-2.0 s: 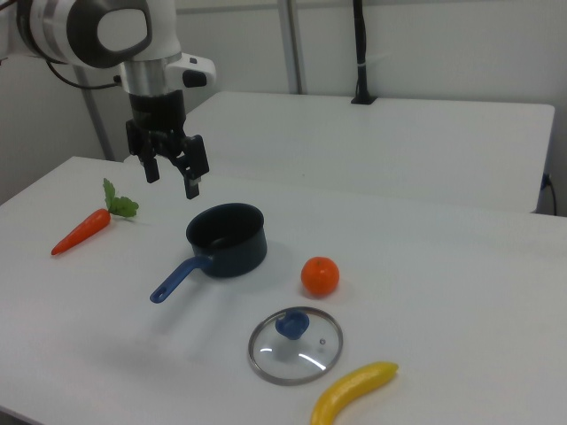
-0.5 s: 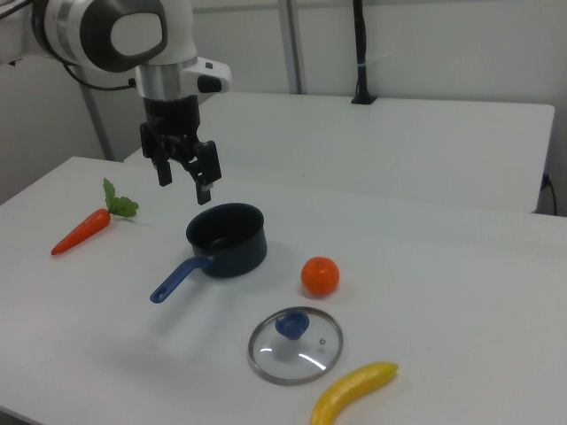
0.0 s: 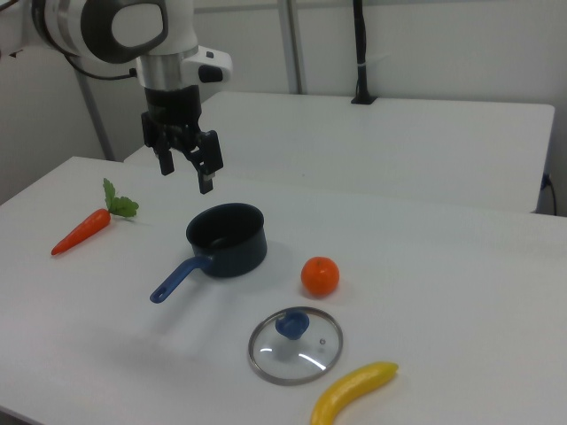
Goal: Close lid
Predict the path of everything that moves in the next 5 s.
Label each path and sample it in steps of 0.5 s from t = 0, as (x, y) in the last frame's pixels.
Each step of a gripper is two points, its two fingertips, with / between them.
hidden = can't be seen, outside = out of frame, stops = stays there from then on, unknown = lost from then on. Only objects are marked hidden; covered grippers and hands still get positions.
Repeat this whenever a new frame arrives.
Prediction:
gripper: (205, 191)/(170, 174) (223, 176)/(188, 156) (234, 183)/(202, 165) (247, 219)/(216, 203) (297, 302)/(264, 284) (315, 332)/(281, 315) (315, 337)/(282, 320) (316, 334)/(282, 317) (312, 332)/(278, 315) (309, 333)/(275, 318) (308, 336)/(273, 320)

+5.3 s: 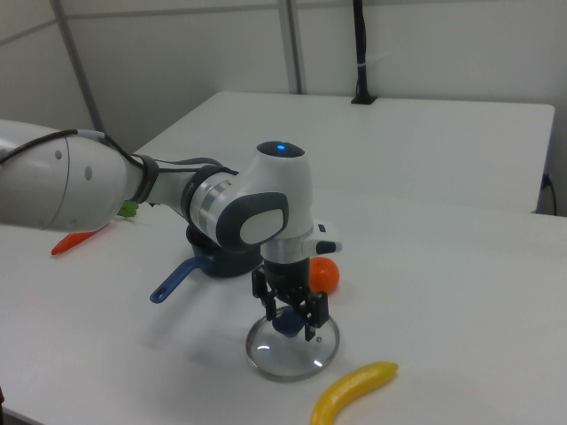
glass lid with blue knob: (292, 343) (295, 325) (298, 308) (300, 290) (268, 267) (237, 244) (217, 226) (226, 219) (224, 221) stops
gripper: (308, 337)/(273, 319) (303, 337)/(278, 325) (305, 327)/(280, 315) (306, 287)/(284, 272) (269, 239)/(253, 222) (213, 224)/(202, 208) (215, 223)/(206, 207) (225, 218)/(217, 202) (222, 221)/(214, 204) (222, 223)/(214, 207) (222, 221)/(209, 196)

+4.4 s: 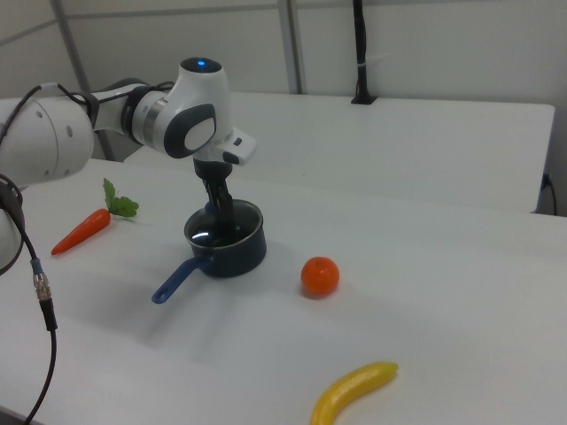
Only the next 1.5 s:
gripper: (222, 223)/(214, 207) (223, 222)/(211, 197) (211, 209)/(187, 190) (184, 217)/(147, 204)

